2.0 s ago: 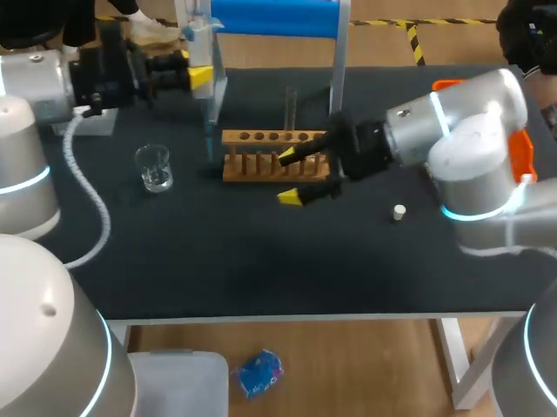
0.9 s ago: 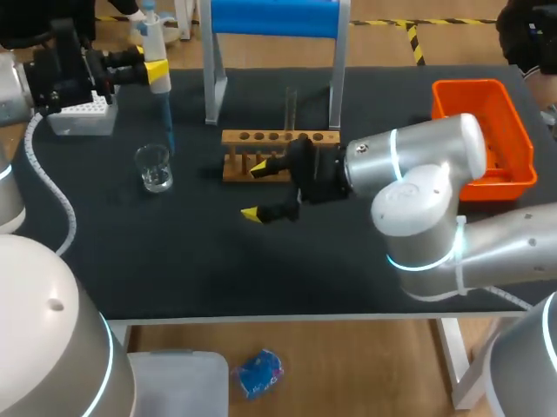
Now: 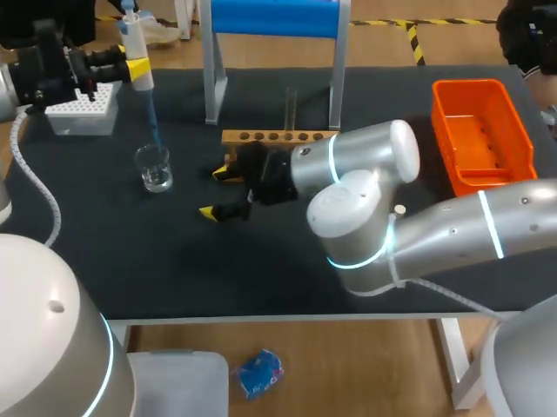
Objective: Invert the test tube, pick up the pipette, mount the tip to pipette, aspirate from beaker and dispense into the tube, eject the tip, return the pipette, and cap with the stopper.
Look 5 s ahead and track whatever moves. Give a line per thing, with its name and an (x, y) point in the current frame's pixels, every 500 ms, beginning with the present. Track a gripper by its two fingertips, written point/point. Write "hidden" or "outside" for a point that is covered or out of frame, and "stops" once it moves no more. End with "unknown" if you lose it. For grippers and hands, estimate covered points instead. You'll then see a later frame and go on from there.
white pipette with blue tip: (140, 69) (137, 67) (136, 76) (136, 85) (137, 93) (139, 100) (141, 108) stops
robot's left gripper: (144, 53)/(148, 60) (141, 51)/(145, 58) (139, 60)/(144, 67) (138, 69)/(143, 76) (139, 78)/(144, 85) (141, 89)/(146, 95) (143, 94)/(148, 100) stops
robot's right gripper: (200, 212)/(211, 180) (189, 214)/(201, 182) (189, 214)/(201, 182) (189, 214)/(201, 182) (189, 214)/(201, 182) (188, 214)/(200, 182) (188, 214)/(200, 182) (188, 214)/(200, 182) (188, 214)/(200, 182) (189, 216)/(200, 183) (195, 199)/(203, 163)

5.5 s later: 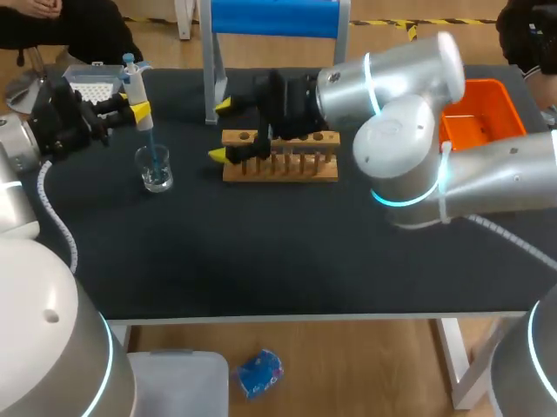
robot's right gripper: (208, 157)/(212, 118) (214, 116)/(213, 78) (188, 97)/(180, 62) (190, 94)/(179, 61) (177, 89)/(165, 56) (152, 63)/(146, 51) (131, 50)/(131, 50) (123, 51)/(123, 50) (120, 53)/(120, 53) (121, 57)/(121, 57) (122, 60)/(122, 60)

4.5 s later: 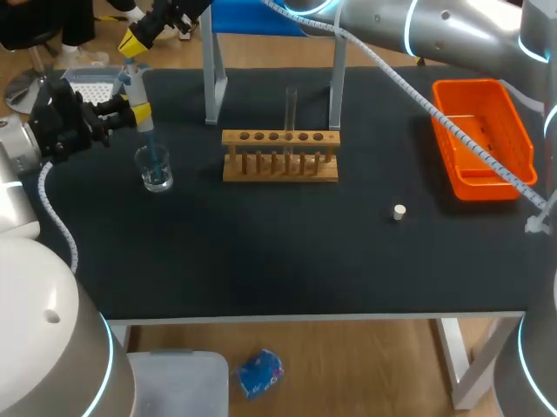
robot's right gripper: (121, 57)/(121, 57) (122, 60)/(122, 60) (124, 65)/(124, 65) (125, 70)/(125, 70) (125, 70)/(125, 70) (124, 58)/(124, 58) (129, 49)/(127, 45) (197, 66)/(183, 41) (264, 80)/(249, 50) (304, 96)/(291, 66) (313, 109)/(306, 78)

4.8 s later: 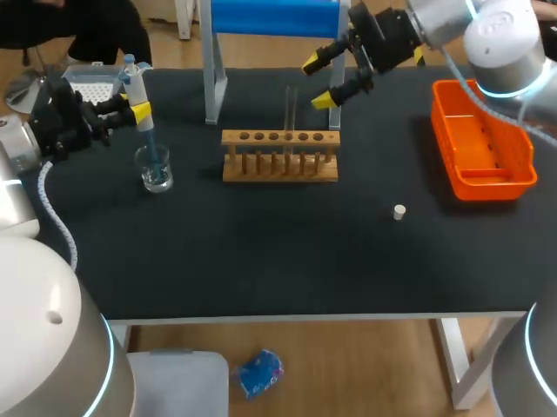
white pipette with blue tip: (141, 111) (141, 111) (141, 111) (141, 111) (141, 111) (137, 100) (137, 95) (134, 79) (128, 42) (135, 25) (190, 3)
robot's left gripper: (143, 98)/(148, 104) (143, 98)/(148, 104) (143, 98)/(148, 104) (143, 98)/(148, 104) (143, 98)/(148, 104) (140, 85)/(145, 92) (140, 80)/(145, 87) (136, 68)/(142, 75) (129, 24)/(136, 30) (137, 6)/(144, 13) outside
robot's right gripper: (310, 105)/(302, 75) (315, 118)/(309, 89) (317, 126)/(311, 98) (312, 125)/(306, 97) stops

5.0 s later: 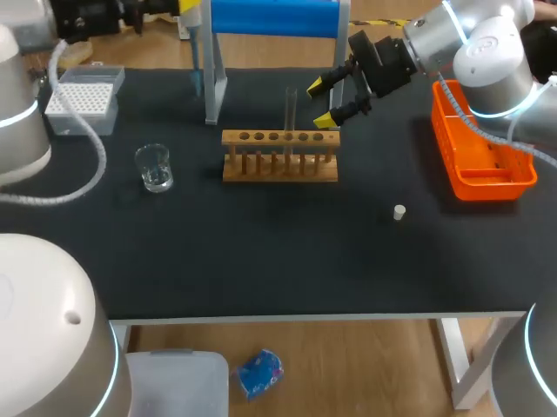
white pipette with blue tip: (190, 3) (252, 0) (273, 0) (282, 0) (288, 0) (290, 0) (288, 1) (289, 3) (293, 2) (288, 0) (284, 3)

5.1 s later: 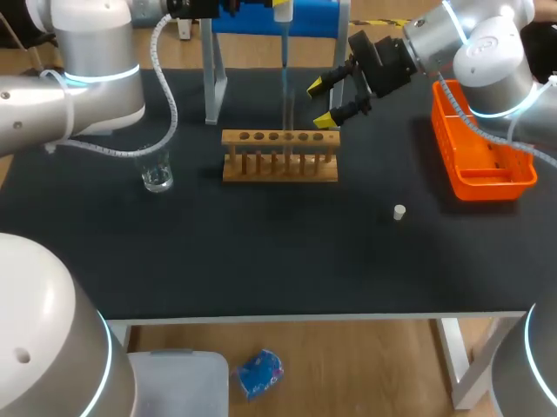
white pipette with blue tip: (283, 3) (288, 6) (289, 12) (290, 18) (291, 24) (291, 28) (291, 30) (291, 33) stops
robot's left gripper: outside outside outside/(298, 1) (298, 2)/(300, 8) (298, 9)/(300, 15) (298, 12)/(300, 18) (298, 14)/(300, 21) (298, 17)/(300, 24) stops

